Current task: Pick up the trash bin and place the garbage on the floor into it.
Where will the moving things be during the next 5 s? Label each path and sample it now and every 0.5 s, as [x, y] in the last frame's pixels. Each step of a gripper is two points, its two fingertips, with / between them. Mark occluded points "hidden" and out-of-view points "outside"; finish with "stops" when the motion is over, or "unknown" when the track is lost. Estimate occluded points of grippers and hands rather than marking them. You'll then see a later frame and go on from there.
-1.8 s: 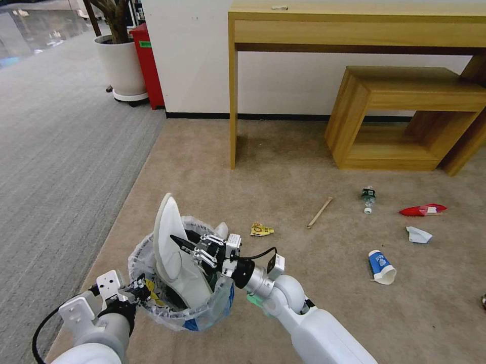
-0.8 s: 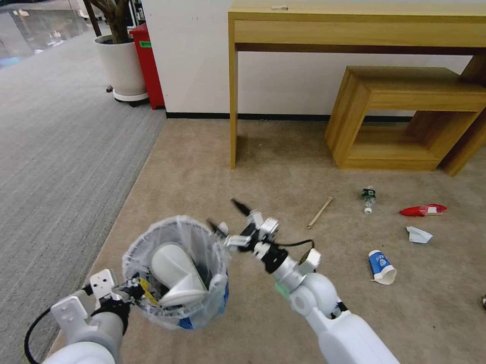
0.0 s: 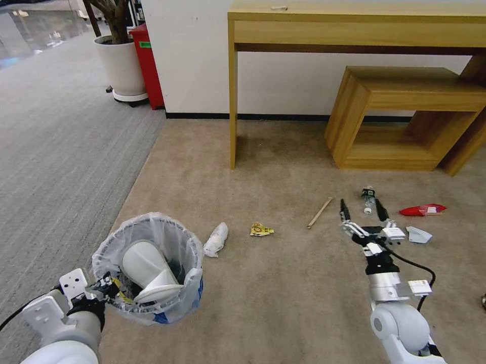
blue trash bin with plastic liner: [148, 268] [132, 260] [131, 258] [130, 259] [129, 260] [127, 261] [125, 263] [124, 265] [126, 266] [127, 269] [130, 270]
white slipper: [151, 273] [135, 266] [135, 264] [134, 265] [133, 266] [131, 267] [129, 270] [128, 271] [131, 272] [132, 275] [134, 276]
crumpled white plastic bag: [216, 240] [216, 240] [216, 245] [215, 260] [215, 276] [214, 287] stops
yellow snack wrapper: [262, 230] [262, 230] [263, 235] [264, 249] [266, 263] [267, 273] stops
blue and white paper cup: hidden [382, 267] hidden hidden hidden [412, 326] stops
robot's left gripper: [108, 275]/[109, 275] [91, 269]/[91, 269] [91, 268]/[92, 267] [91, 270]/[91, 269] [90, 270]/[91, 270] [89, 271]/[89, 271] [86, 270]/[87, 270] [82, 277]/[82, 277] [88, 277]/[88, 277] [88, 281]/[88, 281] [91, 280]/[91, 280]
robot's right gripper: [381, 202]/[346, 201] [389, 210]/[354, 207] [386, 210]/[351, 207] [384, 211]/[349, 208] [383, 211]/[349, 209] [376, 210]/[342, 208] [332, 217]/[302, 216] [254, 267]/[228, 262] [245, 283]/[220, 275] [229, 286]/[204, 279] [226, 286]/[202, 279]

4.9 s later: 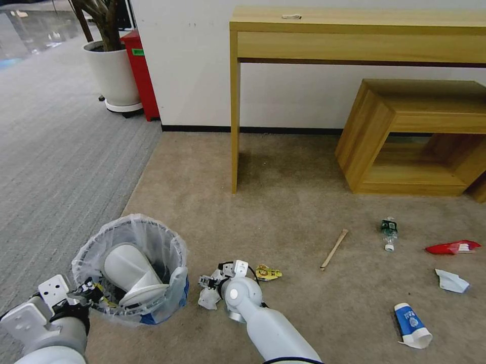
blue trash bin with plastic liner: [130, 270] [130, 269] [133, 268] [138, 266] [145, 268] [154, 274] [157, 279] [158, 282] [158, 281] [158, 278] [156, 271]
white slipper: [134, 276] [134, 275] [137, 274] [142, 272] [149, 273] [157, 280] [160, 286] [161, 287] [161, 286] [160, 282] [159, 276]
crumpled white plastic bag: [214, 287] [216, 287] [219, 273] [223, 249] [219, 216] [194, 207] [173, 240] [179, 258] [187, 278] [187, 274] [187, 269]
robot's left gripper: [90, 280]/[91, 280] [91, 279]/[91, 279] [92, 279]/[92, 278] [95, 277]/[95, 277] [106, 276]/[106, 275] [119, 281]/[120, 281] [120, 287]/[120, 287] [119, 289]/[119, 289] [119, 288]/[120, 287] [119, 283]/[119, 283] [120, 277]/[120, 277]
robot's right gripper: [226, 286]/[201, 278] [229, 290]/[209, 285] [227, 288]/[220, 287] [216, 263]/[216, 263] [228, 197]/[227, 197] [176, 211]/[176, 212] [164, 234]/[159, 243] [177, 230]/[161, 257] [196, 217]/[174, 247] [286, 193]/[256, 198] [339, 193]/[305, 201]

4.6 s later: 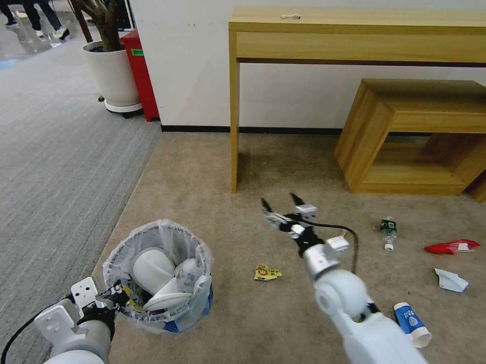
blue trash bin with plastic liner: [158, 277] [156, 270] [150, 268] [148, 270] [148, 273] [147, 271] [147, 269] [147, 270] [147, 271] [151, 272] [156, 274]
white slipper: [160, 281] [158, 274] [153, 272] [151, 275] [150, 277] [149, 275] [149, 274] [149, 275] [149, 275] [154, 277] [158, 278]
crumpled white plastic bag: [188, 274] [186, 267] [181, 266] [180, 268] [179, 270] [178, 268] [178, 266] [178, 267] [178, 268] [182, 269] [187, 271]
yellow snack wrapper: [267, 273] [267, 273] [267, 273] [267, 273] [267, 273] [267, 273] [268, 273] [269, 275] [270, 278] [260, 234] [241, 203]
robot's left gripper: [120, 283]/[120, 283] [118, 276]/[119, 276] [114, 276]/[114, 276] [108, 279]/[108, 278] [108, 283]/[109, 283] [109, 280]/[109, 280] [108, 279]/[108, 278] [108, 279]/[108, 279] [108, 280]/[108, 280] [112, 280]/[113, 279] [119, 282]/[119, 282]
robot's right gripper: [295, 195]/[266, 200] [347, 192]/[312, 198] [325, 205]/[294, 213] [283, 230]/[262, 247] [262, 246]/[246, 265] [270, 251]/[257, 270] [270, 256]/[257, 275] [266, 263]/[260, 272] [265, 268]/[265, 268] [254, 237]/[254, 237] [244, 176]/[244, 176]

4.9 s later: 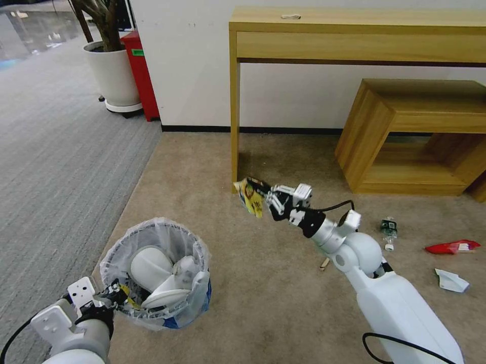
blue trash bin with plastic liner: [156, 274] [160, 275] [160, 273] [160, 271] [154, 264] [144, 254] stops
white slipper: [158, 278] [162, 280] [163, 278] [163, 276] [155, 269] [145, 259] stops
crumpled white plastic bag: [186, 271] [191, 272] [191, 271] [191, 269] [185, 262] [175, 254] stops
yellow snack wrapper: [251, 197] [181, 243] [171, 256] [170, 265] [163, 261] [153, 252] stops
blue and white paper cup: hidden [412, 326] [412, 326] [412, 326] [412, 326] [412, 326] [412, 326] [402, 318] [378, 302] [354, 284] [311, 265]
robot's left gripper: [118, 282]/[118, 282] [122, 282]/[122, 282] [125, 281]/[126, 281] [124, 281]/[124, 281] [119, 272]/[119, 272] [105, 260]/[105, 260] [100, 259]/[100, 259] [102, 256]/[102, 256] stops
robot's right gripper: [249, 178]/[249, 178] [171, 231]/[171, 232] [171, 224]/[165, 234] [190, 205]/[173, 232] [325, 157]/[292, 169] [405, 171]/[358, 177] [453, 174]/[399, 174] [447, 176]/[394, 175] stops

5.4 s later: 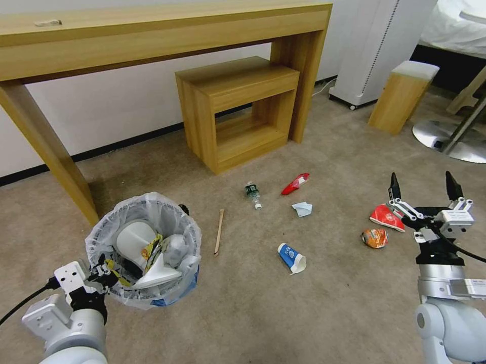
blue trash bin with plastic liner: [144, 250] [137, 249] [133, 246] [134, 244] [135, 247] [137, 254] [137, 258] [137, 254] [139, 256] stops
white slipper: [144, 256] [137, 254] [134, 252] [135, 250] [136, 253] [137, 259] [137, 262] [137, 259] [138, 260] [139, 259] [142, 260]
crumpled white plastic bag: [175, 249] [169, 248] [166, 246] [167, 244] [168, 247] [168, 254] [169, 257] [169, 254] [171, 255] stops
yellow snack wrapper: [152, 249] [146, 248] [143, 246] [144, 244] [145, 246] [145, 253] [146, 256] [146, 253] [148, 254] stops
blue and white paper cup: [292, 259] [292, 259] [295, 275] [303, 319] [305, 325] [305, 324] [305, 324] [305, 324] [305, 324] [304, 326] [294, 295]
robot's left gripper: [104, 257]/[104, 257] [98, 257]/[98, 257] [92, 253]/[92, 253] [94, 252]/[94, 252] [94, 255]/[95, 255] [96, 263]/[96, 262] [96, 264]/[97, 264] [96, 261]/[97, 260] [99, 262]/[99, 262] stops
robot's right gripper: [448, 174]/[394, 176] [445, 177]/[392, 178] [445, 178]/[391, 178] [441, 177]/[388, 179] [424, 183]/[374, 185] [373, 210]/[336, 217] [319, 275]/[291, 279] [308, 309]/[281, 313] [310, 317]/[291, 321] [305, 320]/[302, 321] [295, 291]/[295, 291]

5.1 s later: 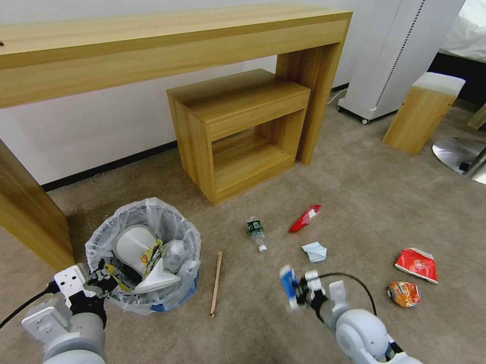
blue trash bin with plastic liner: [143, 256] [154, 258] [168, 259] [172, 259] [174, 262] [164, 260] [147, 258] [126, 254] [120, 255] [123, 257] [126, 259]
white slipper: [143, 260] [153, 261] [166, 262] [171, 262] [172, 265] [162, 264] [146, 262] [126, 259] [120, 259] [123, 261] [126, 263]
crumpled white plastic bag: [175, 256] [185, 257] [197, 259] [201, 259] [202, 264] [193, 262] [178, 260] [160, 256] [154, 256] [157, 258] [159, 260]
yellow snack wrapper: [152, 255] [162, 256] [175, 257] [178, 259] [177, 264] hidden hidden hidden hidden hidden hidden
blue and white paper cup: [292, 287] [252, 214] [214, 209] [183, 224] [180, 249] [160, 259] [140, 262] [122, 260] [116, 261] [119, 263] [122, 265]
robot's left gripper: [104, 262]/[104, 262] [116, 262]/[116, 262] [131, 262]/[131, 262] [133, 261]/[133, 261] [135, 264]/[135, 263] [128, 264]/[129, 264] [94, 261]/[94, 261] [71, 261]/[71, 260] [78, 261]/[78, 260] [82, 264]/[83, 264] [85, 265]/[85, 265]
robot's right gripper: [292, 278]/[292, 278] [250, 212]/[249, 212] [211, 210]/[211, 210] [185, 224]/[185, 225] [198, 225]/[191, 243] [234, 197]/[216, 217] [282, 205]/[260, 197] [262, 244]/[240, 233] [239, 272]/[214, 262] [247, 275]/[223, 268] [242, 278]/[219, 272]

